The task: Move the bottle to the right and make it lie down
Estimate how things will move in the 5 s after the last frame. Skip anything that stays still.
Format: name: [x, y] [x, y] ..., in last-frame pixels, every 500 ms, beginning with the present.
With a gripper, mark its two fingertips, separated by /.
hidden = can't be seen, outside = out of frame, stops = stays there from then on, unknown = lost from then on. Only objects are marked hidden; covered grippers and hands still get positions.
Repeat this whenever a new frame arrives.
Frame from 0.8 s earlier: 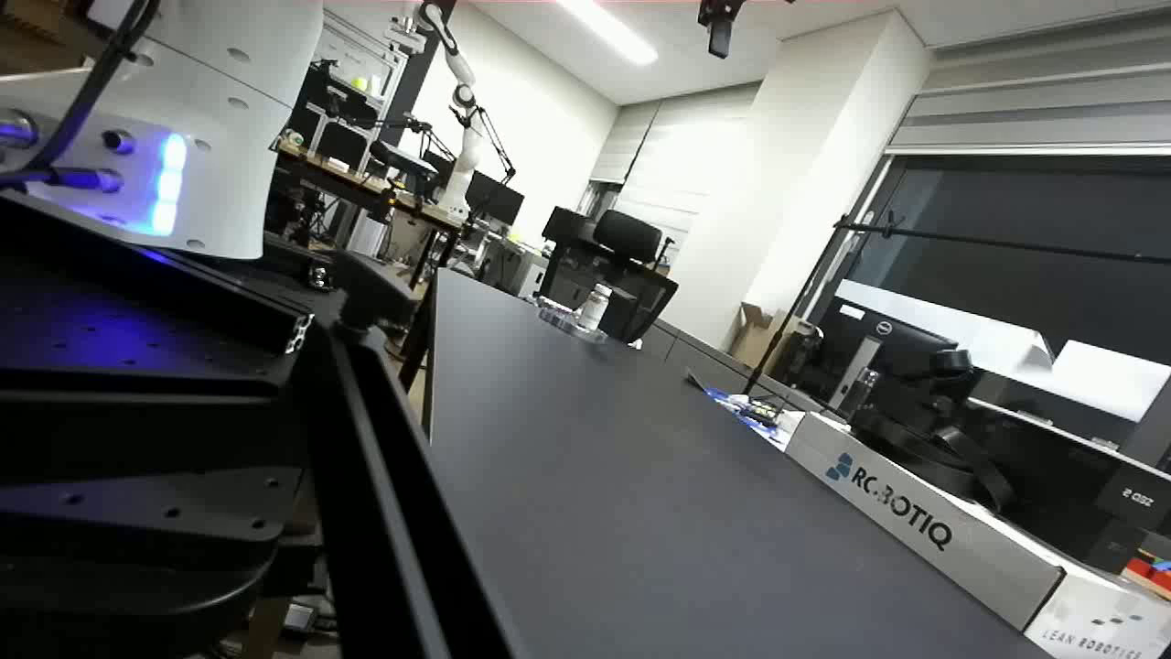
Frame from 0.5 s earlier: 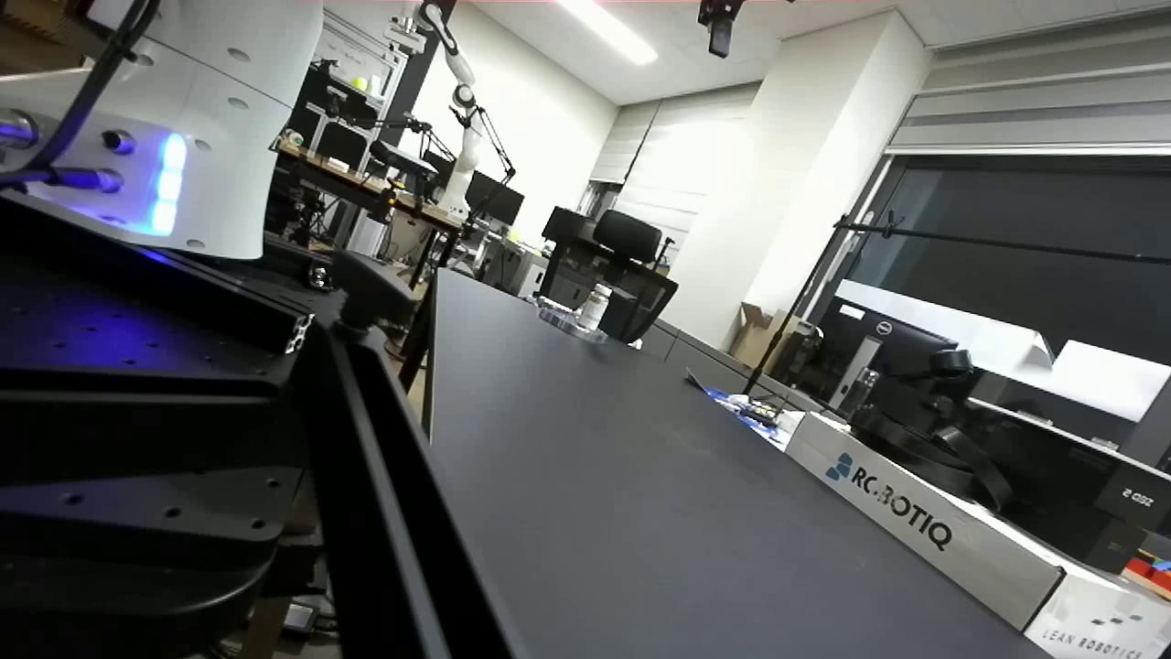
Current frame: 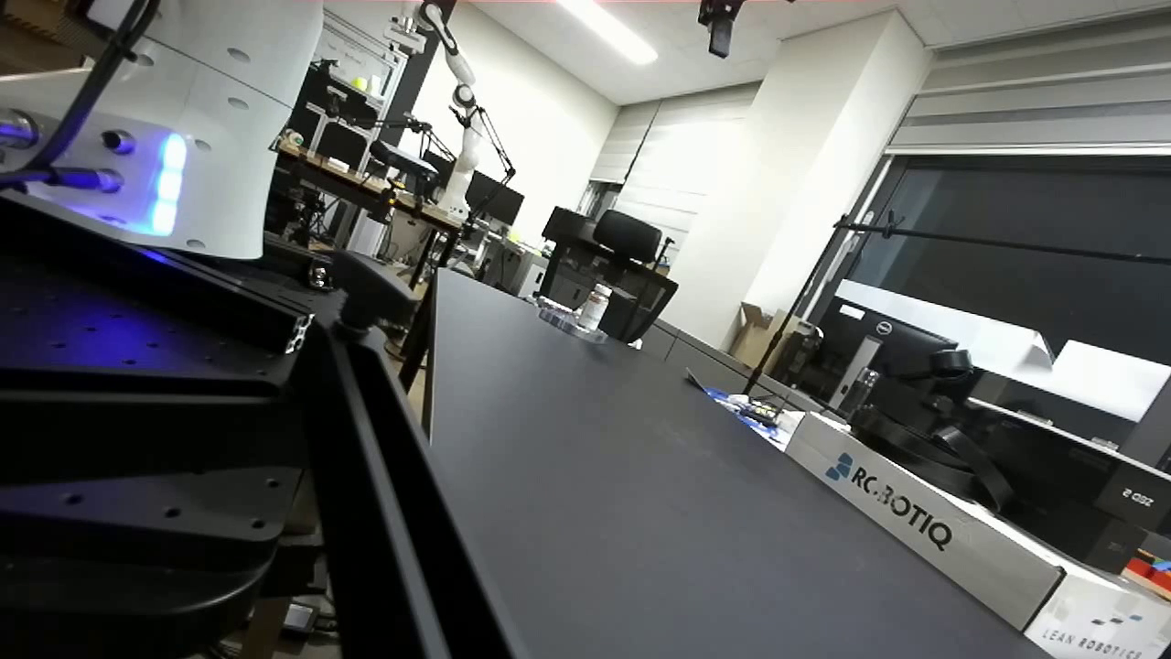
gripper: outside/[724, 51] [726, 90]/[682, 110] [657, 127]/[627, 120] [661, 129]/[631, 122] [655, 177]/[625, 166] [636, 223]/[606, 210] [633, 233]/[602, 220] [640, 245]/[608, 233] [628, 273]/[597, 261] [611, 282]/[582, 269] [616, 288]/[585, 276]

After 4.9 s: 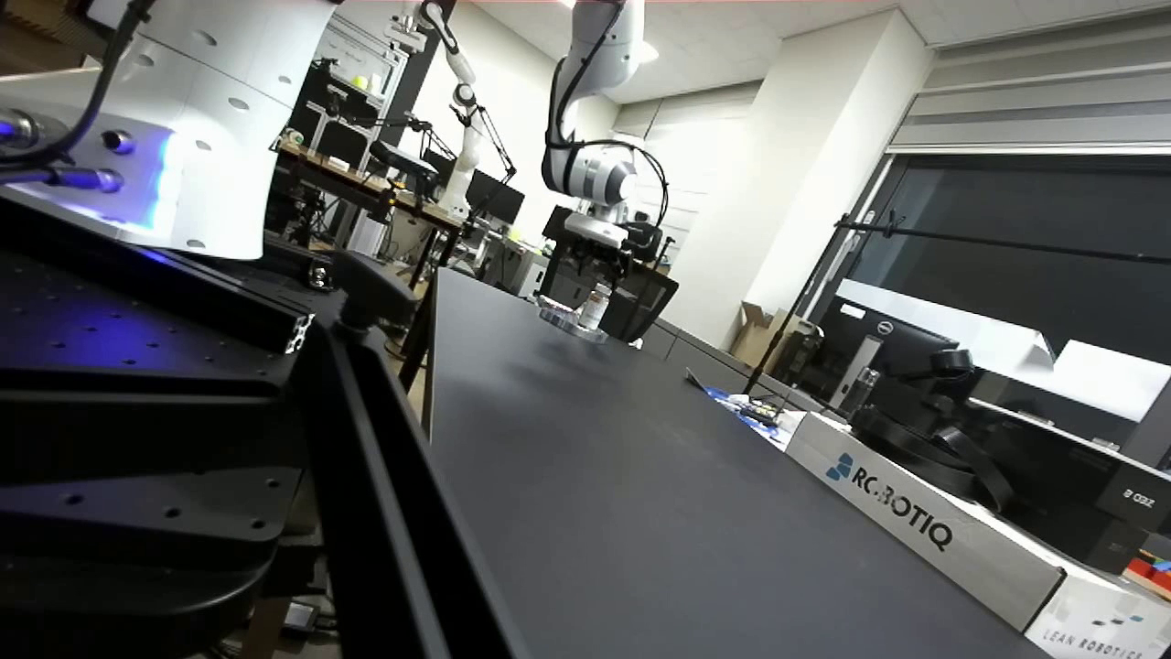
small white bottle: [595, 308] [595, 308] [595, 308] [597, 308] [628, 304] [629, 310] [596, 327] [561, 337] stops
gripper: [615, 288]/[585, 275] [616, 294]/[585, 282] [616, 303]/[588, 292] [613, 308]/[595, 300] [651, 303]/[630, 298] [656, 308]/[635, 301] [610, 339]/[595, 327] [580, 350]/[570, 338] [569, 360]/[561, 347] [577, 353]/[567, 338] [618, 301]/[598, 283]

